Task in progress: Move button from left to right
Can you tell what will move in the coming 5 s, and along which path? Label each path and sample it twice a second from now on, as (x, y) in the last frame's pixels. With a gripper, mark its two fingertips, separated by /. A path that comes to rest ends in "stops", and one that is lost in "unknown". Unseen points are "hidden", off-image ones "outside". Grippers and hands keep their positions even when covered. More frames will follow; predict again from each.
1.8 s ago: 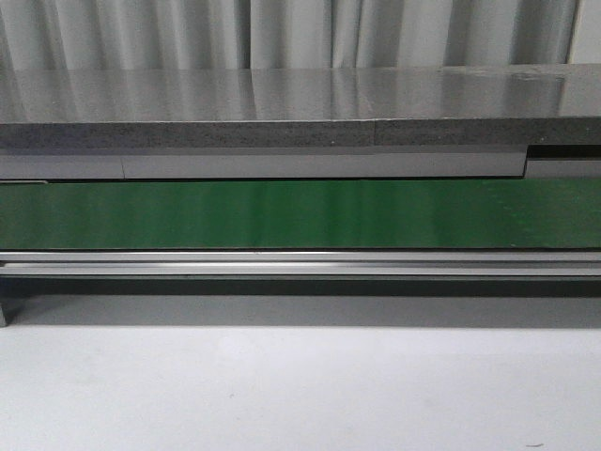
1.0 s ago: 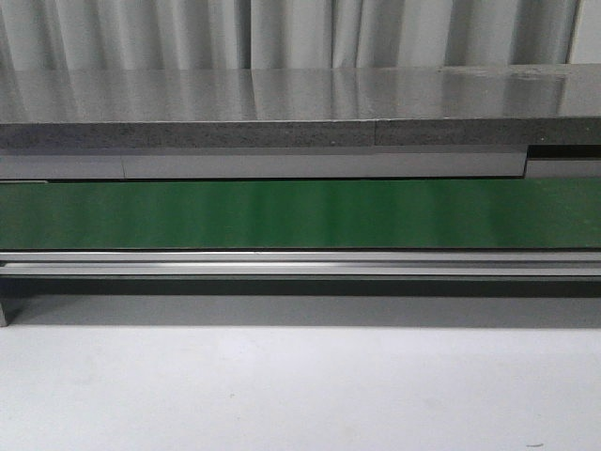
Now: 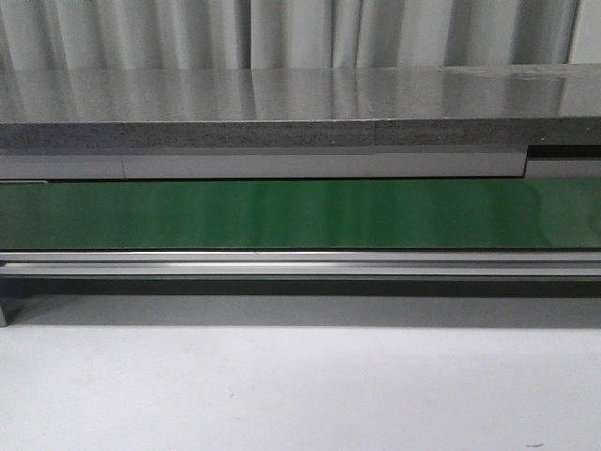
black push button with yellow cap: hidden hidden hidden (24, 200) (69, 201) (114, 203) (159, 205) (200, 205) (244, 204) (287, 204) (330, 203)

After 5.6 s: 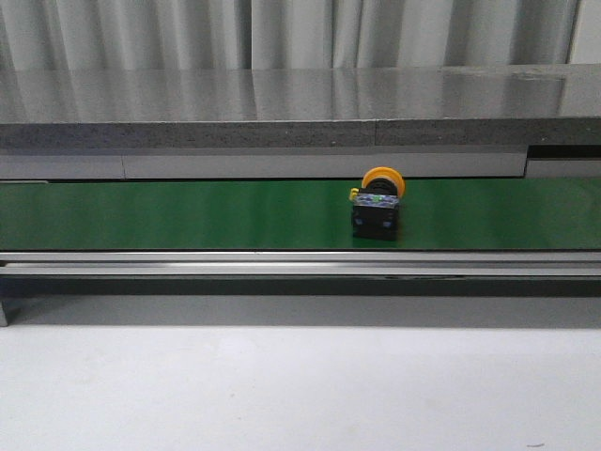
black push button with yellow cap: (377, 203) (423, 203) (461, 203) (500, 202) (531, 202) hidden hidden hidden hidden hidden hidden
robot's right gripper: outside outside (525, 154)/(596, 163) (483, 206)/(545, 211) (490, 210)/(535, 212) (599, 105)/outside outside outside outside outside outside

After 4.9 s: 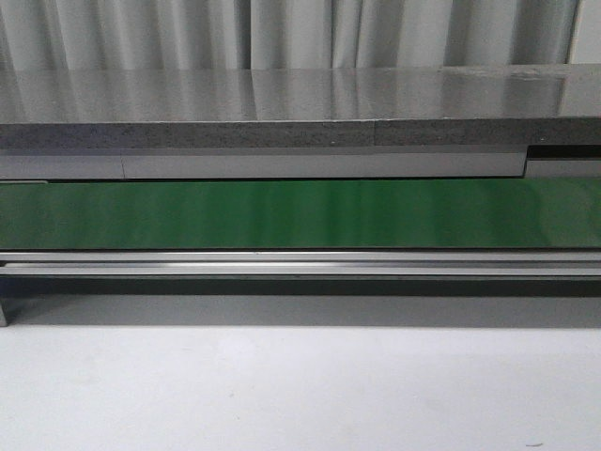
robot's right gripper: outside outside (588, 18)/outside outside outside outside outside outside outside outside outside

